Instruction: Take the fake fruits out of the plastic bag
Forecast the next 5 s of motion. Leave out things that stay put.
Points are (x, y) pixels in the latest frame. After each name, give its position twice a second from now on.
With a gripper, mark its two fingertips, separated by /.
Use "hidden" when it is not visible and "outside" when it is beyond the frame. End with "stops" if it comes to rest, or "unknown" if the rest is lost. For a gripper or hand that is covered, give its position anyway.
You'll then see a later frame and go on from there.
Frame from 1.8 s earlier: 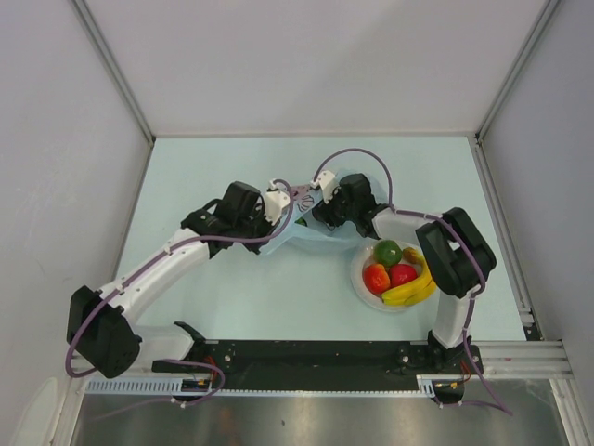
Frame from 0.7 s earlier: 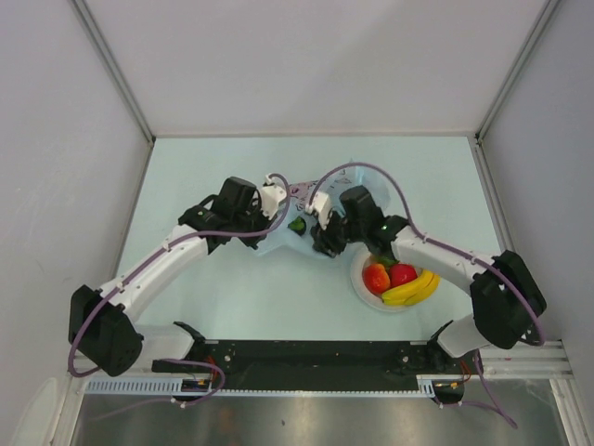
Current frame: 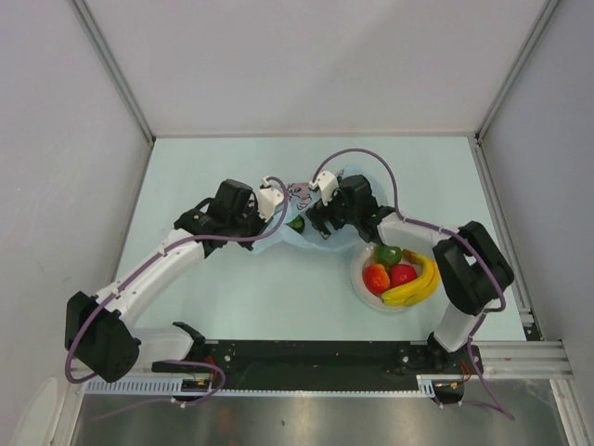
light blue plastic bag: (319, 212) (317, 208) (317, 208) (317, 203) (316, 200) (319, 200) (323, 197) (325, 195) (326, 194) (326, 194) (320, 199)
dark mangosteen with green cap: (296, 224) (297, 219) (299, 219) (296, 214) (295, 211) (294, 209) (292, 207) hidden hidden hidden (292, 214)
robot's left gripper: (259, 235)/(259, 235) (260, 237)/(260, 237) (263, 236)/(263, 236) (264, 238)/(264, 238) (266, 238)/(266, 238) (271, 228)/(271, 228) (275, 217)/(275, 217) (277, 220)/(277, 220) (277, 220)/(277, 220) (277, 221)/(277, 221) (269, 223)/(269, 223)
robot's right gripper: (314, 224)/(333, 203) (313, 211)/(328, 195) (311, 221)/(323, 206) (302, 209)/(322, 194) (296, 201)/(309, 193) (301, 187)/(314, 177) (355, 252)/(360, 233) (373, 267)/(380, 249) (393, 260)/(404, 245) (391, 269)/(409, 245) (341, 217)/(352, 199)

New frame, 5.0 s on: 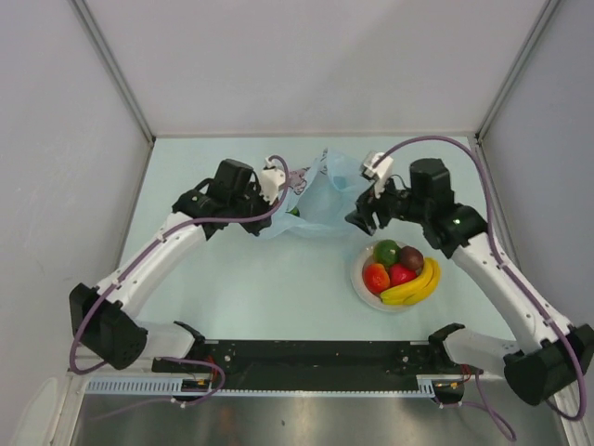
light blue plastic bag: (321, 197) (307, 215) (304, 217) (302, 207) (299, 201) (304, 191) (307, 186) (307, 184) (307, 184) (307, 183) (307, 179)
dark mangosteen with green cap: (292, 214) hidden hidden (289, 212) hidden (354, 247) (356, 249) (361, 249) stops
robot's left gripper: (270, 223)/(270, 223) (248, 234)/(248, 234) (239, 229)/(239, 229) (248, 233)/(248, 233) (248, 231)/(248, 231) (260, 196)/(260, 196) (260, 195)/(260, 195) (259, 196)/(259, 196) (259, 196)/(259, 196) (259, 196)/(259, 196) (254, 179)/(254, 179)
robot's right gripper: (346, 218)/(358, 199) (299, 252)/(305, 240) (286, 232)/(306, 213) (277, 214)/(299, 199) (281, 211)/(293, 197) (315, 221)/(321, 197) (347, 260)/(352, 241) (356, 261)/(361, 241) (357, 264)/(362, 243) (354, 264)/(363, 236) (358, 183)/(385, 167)

